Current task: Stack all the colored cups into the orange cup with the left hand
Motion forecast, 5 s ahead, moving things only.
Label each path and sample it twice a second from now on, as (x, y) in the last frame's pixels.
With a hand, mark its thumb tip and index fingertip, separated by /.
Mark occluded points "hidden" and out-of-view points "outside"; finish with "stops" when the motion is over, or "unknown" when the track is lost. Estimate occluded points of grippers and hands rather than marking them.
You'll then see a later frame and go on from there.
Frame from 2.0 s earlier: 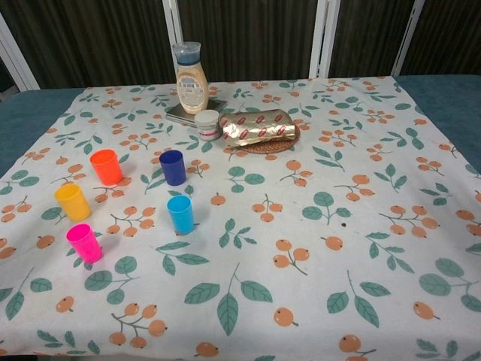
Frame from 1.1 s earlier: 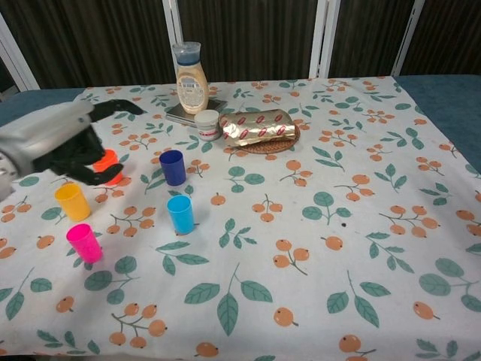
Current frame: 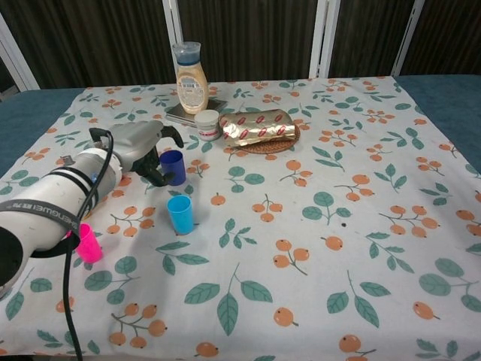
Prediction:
dark blue cup: (173, 168) (173, 166) (134, 130) (85, 147) (94, 154) (99, 163) (101, 167) stops
yellow cup: (73, 202) hidden (73, 202) (73, 202) (73, 202) (73, 202) (73, 202) (73, 200) (75, 183) (96, 134) (93, 149)
left robot hand: (173, 175)/(182, 146) (173, 172)/(178, 149) (133, 138)/(141, 115) (84, 154)/(93, 133) (89, 163)/(100, 140) (73, 182)/(92, 143) (61, 204)/(81, 169) (64, 211)/(81, 185) (72, 189)/(82, 170) (95, 140)/(102, 122) (92, 152)/(100, 130)

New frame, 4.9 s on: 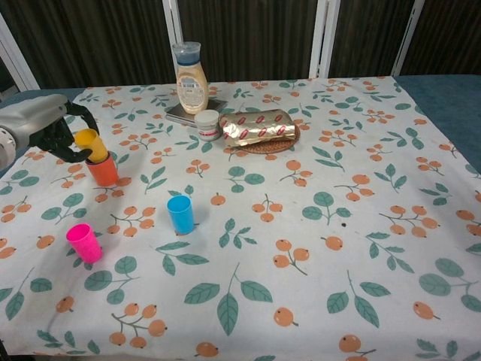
yellow cup: (92, 146) (101, 165) hidden (101, 165) (101, 165) (101, 165) hidden (101, 165) stops
light blue cup: (181, 214) (181, 214) (181, 214) (181, 214) (181, 214) (182, 214) (156, 168) (108, 134) (96, 141) (95, 152) (98, 160)
left robot hand: (90, 151)/(98, 134) (102, 159)/(115, 107) (140, 206)/(165, 141) (164, 223)/(182, 179) (172, 222)/(187, 190) (176, 221)/(185, 195) (151, 175)/(157, 150) (104, 140)/(107, 117) (93, 147)/(95, 125) (90, 156)/(94, 136) (76, 197)/(96, 146)

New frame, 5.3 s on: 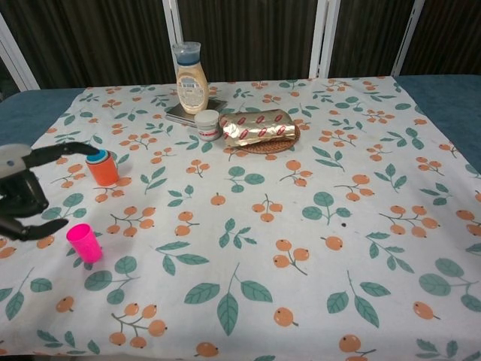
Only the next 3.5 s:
pink cup: (84, 243) (84, 243) (84, 243) (85, 223) (83, 131) (85, 138) (95, 157) (100, 165)
left robot hand: (67, 221)/(98, 152) (72, 254)/(101, 200) (81, 254)/(101, 226) (83, 232)/(95, 213) (84, 138)/(91, 121) (86, 144)/(93, 129) (92, 156)/(96, 121) (44, 195)/(67, 128)

